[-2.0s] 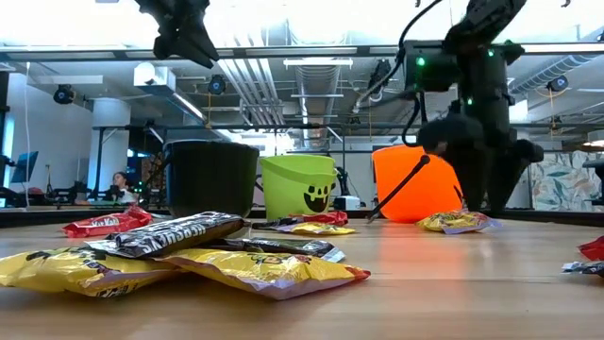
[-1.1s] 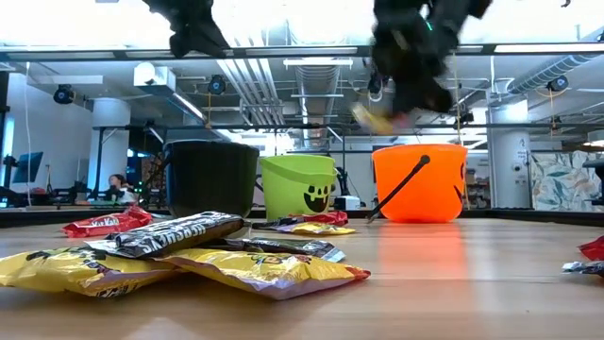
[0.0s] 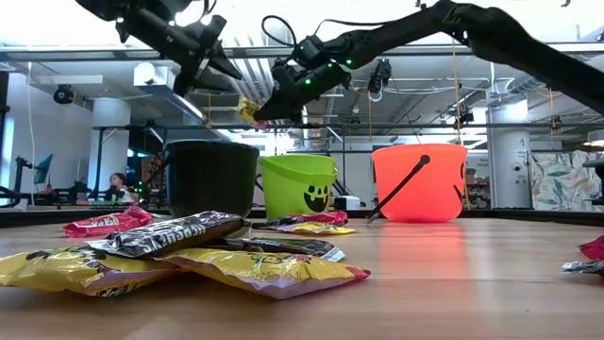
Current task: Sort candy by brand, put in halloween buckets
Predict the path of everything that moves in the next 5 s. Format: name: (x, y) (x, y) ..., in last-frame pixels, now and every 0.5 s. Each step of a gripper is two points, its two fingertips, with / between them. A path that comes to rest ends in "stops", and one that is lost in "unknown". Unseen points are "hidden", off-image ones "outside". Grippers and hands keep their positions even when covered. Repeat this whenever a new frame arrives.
yellow M&M's packet: (253, 112) (250, 102) (239, 93) (230, 102) (209, 130) hidden hidden hidden hidden hidden hidden
red KitKat bar: (104, 225) (104, 225) (104, 225) (104, 225) (104, 225) (104, 225) (104, 225) (104, 225) (102, 225) (104, 200) (165, 114)
robot's left gripper: (233, 88)/(240, 78) (238, 97)/(245, 87) (243, 87)/(244, 87) (233, 104)/(233, 104) (212, 140)/(215, 137) (175, 116)/(184, 103) (130, 155)/(139, 142) (123, 203)/(135, 197) (112, 233)/(123, 231) (124, 205)/(125, 205) (195, 91)/(195, 91)
robot's right gripper: (254, 116)/(255, 116) (250, 99)/(250, 99) (246, 90)/(246, 90) (254, 96)/(254, 100) (264, 96)/(269, 110) (274, 93)/(280, 109) (269, 84)/(276, 99) (267, 82)/(274, 97) (269, 83)/(275, 98) (272, 84)/(278, 99) (283, 82)/(289, 96)

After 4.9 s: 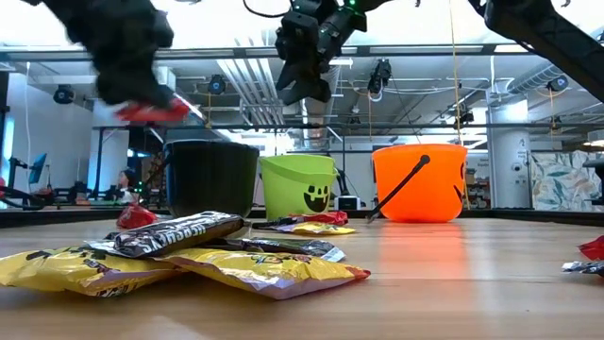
red KitKat bar: (152, 111) (219, 124) (286, 137) hidden hidden hidden hidden hidden hidden hidden hidden
brown Hershey's bar: (277, 224) (277, 224) (277, 224) (277, 224) (277, 224) (277, 224) (277, 224) (272, 225) (269, 211) (348, 135) (401, 137)
robot's left gripper: (172, 112)/(173, 112) (268, 80)/(268, 80) (301, 119)/(303, 118) (298, 136)/(301, 134) (240, 104)/(240, 100) (218, 69)/(218, 63) (222, 42)/(223, 36) (222, 46)/(222, 40) (221, 47)/(222, 41) (220, 51)/(221, 45) (237, 55)/(238, 46)
robot's right gripper: (280, 86)/(286, 101) (301, 54)/(308, 66) (308, 41)/(315, 54) (314, 45)/(320, 58) (352, 54)/(355, 68) (301, 110)/(307, 122) (279, 203)/(289, 204) (269, 232)/(278, 231) (278, 209)/(279, 210) (343, 128)/(344, 128) (402, 141)/(405, 142)

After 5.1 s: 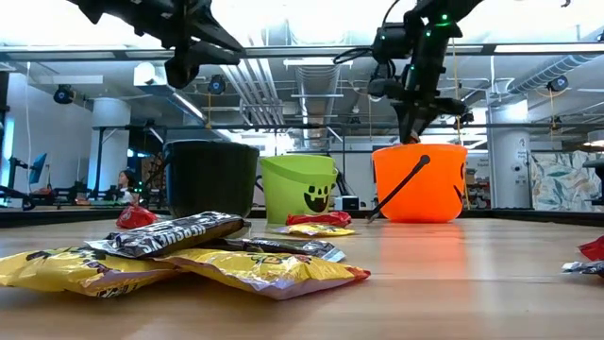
yellow M&M's packet: (315, 230) (315, 230) (315, 230) (317, 228) (317, 224) (266, 158) (219, 94) hidden hidden hidden hidden
robot's left gripper: (238, 58)/(240, 49) (263, 62)/(266, 53) (315, 160)/(325, 153) (315, 219)/(330, 221) (323, 235)/(326, 236) (290, 100)/(290, 100) (202, 123)/(203, 123) (205, 132)/(208, 132) (211, 61)/(213, 52) (202, 33)/(202, 22) (207, 45)/(208, 35)
robot's right gripper: (403, 144)/(409, 145) (400, 133)/(416, 139) (403, 93)/(416, 103) (402, 87)/(414, 99) (402, 87)/(413, 98) (402, 87)/(413, 98) (397, 66)/(409, 84) outside/(442, 22) (357, 95)/(366, 135) (284, 231)/(305, 238) (302, 248)/(306, 248)

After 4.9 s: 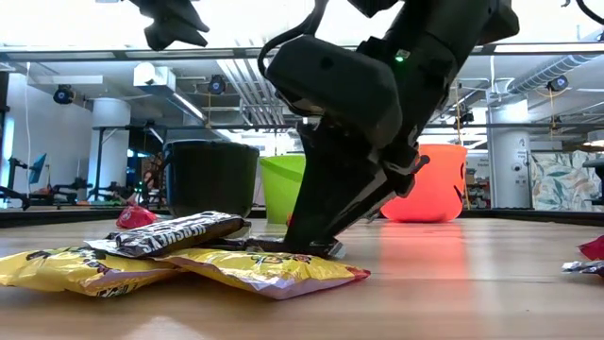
brown Hershey's bar: (291, 247) (295, 216) (406, 96) hidden hidden hidden hidden hidden hidden hidden hidden
red KitKat bar: (319, 220) (319, 220) (319, 220) (319, 220) (319, 220) (319, 220) (319, 216) (322, 200) (312, 77) hidden hidden
robot's left gripper: (206, 42)/(207, 31) (209, 49)/(210, 39) (206, 27)/(204, 11) (215, 21)/(218, 4) (227, 20)/(233, 1) outside outside (264, 3)/outside (142, 33)/(147, 9) (152, 97)/(140, 93) (132, 173)/(113, 176)
robot's right gripper: (301, 249)/(310, 249) (307, 204)/(308, 204) (411, 95)/(411, 95) (425, 122)/(431, 121) (351, 99)/(357, 107) (344, 175)/(345, 176) (322, 232)/(325, 228) (327, 203)/(328, 203) (311, 84)/(312, 85) (297, 136)/(306, 142) (293, 77)/(307, 88)

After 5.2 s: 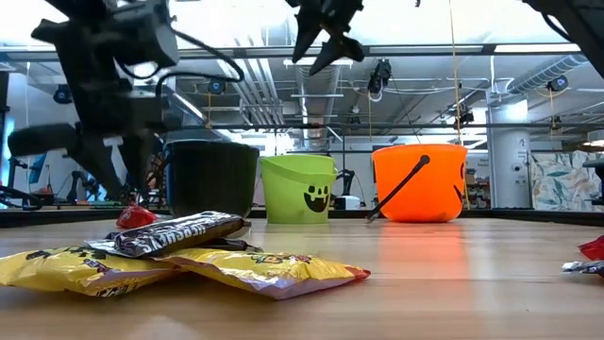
red KitKat bar: (137, 218) (130, 220) (186, 156) (258, 76) (306, 106) hidden hidden hidden hidden hidden hidden
robot's left gripper: (140, 193)/(122, 199) (140, 226)/(124, 232) (140, 166)/(138, 166) (275, 32)/(275, 32) (316, 96)/(316, 95) (312, 125)/(313, 125) (290, 134)/(296, 133) (251, 47)/(257, 37) (188, 32)/(195, 25) (184, 36)/(189, 32) (188, 47)/(190, 40)
robot's right gripper: (295, 63)/(309, 74) (291, 60)/(307, 72) (305, 64)/(319, 75) (335, 35)/(347, 45) outside/(374, 5) (365, 11)/(378, 21) (378, 7)/(388, 21) (459, 34)/(468, 51) outside outside (580, 198)/(584, 200)

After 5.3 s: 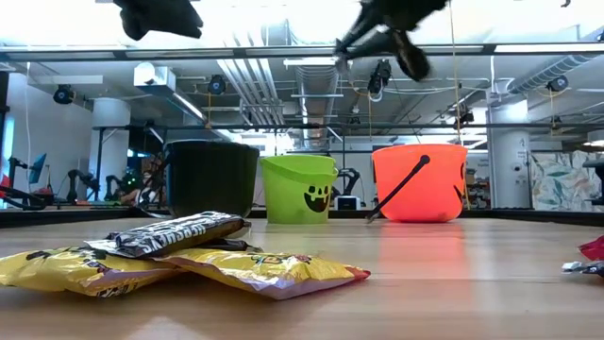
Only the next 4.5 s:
yellow M&M's packet: hidden hidden hidden hidden hidden hidden hidden hidden (118, 234) (106, 244)
robot's left gripper: (200, 33)/(203, 25) (222, 35)/(228, 27) (236, 46)/(243, 41) (99, 23)/(99, 3) (90, 118)/(69, 102) (182, 219)/(166, 221) (172, 264)/(154, 266) (143, 250)/(143, 250) (145, 179)/(143, 178) (146, 196)/(112, 187)
robot's right gripper: (336, 57)/(338, 60) (430, 120)/(432, 120) (418, 144)/(425, 145) (393, 139)/(405, 144) (383, 129)/(395, 137) (375, 108)/(389, 119) stops

